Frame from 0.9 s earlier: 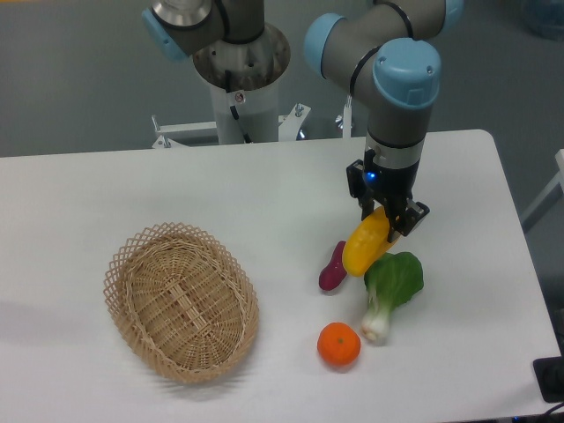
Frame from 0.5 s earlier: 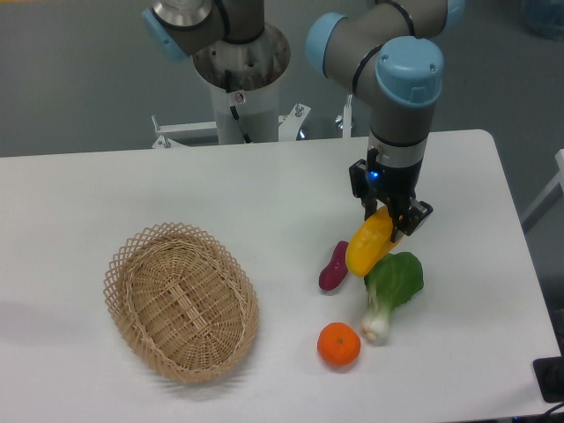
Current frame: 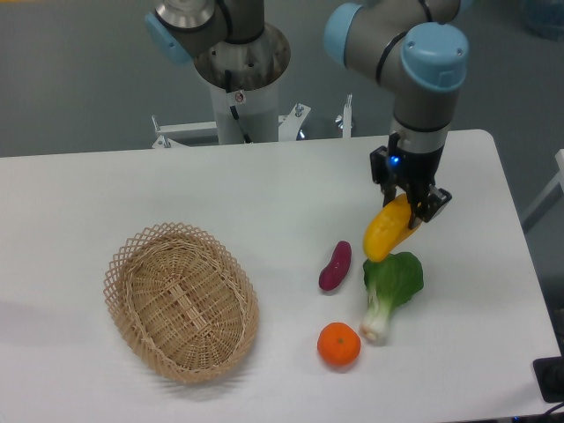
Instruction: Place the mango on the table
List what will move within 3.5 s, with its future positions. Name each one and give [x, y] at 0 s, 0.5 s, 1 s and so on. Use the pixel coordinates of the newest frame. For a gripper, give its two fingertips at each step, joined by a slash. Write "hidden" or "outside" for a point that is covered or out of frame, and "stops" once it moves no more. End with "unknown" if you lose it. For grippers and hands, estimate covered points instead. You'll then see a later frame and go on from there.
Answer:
yellow mango: [390, 227] [406, 211] [409, 212] [416, 210] [418, 208] [403, 226] [399, 232] [400, 232]
gripper: [413, 225]/[389, 205] [423, 212]/[402, 192] [442, 204]/[424, 183] [417, 217]/[401, 197] [410, 219]/[394, 199] [418, 224]/[391, 193] [434, 227]/[401, 197] [477, 213]/[430, 185]

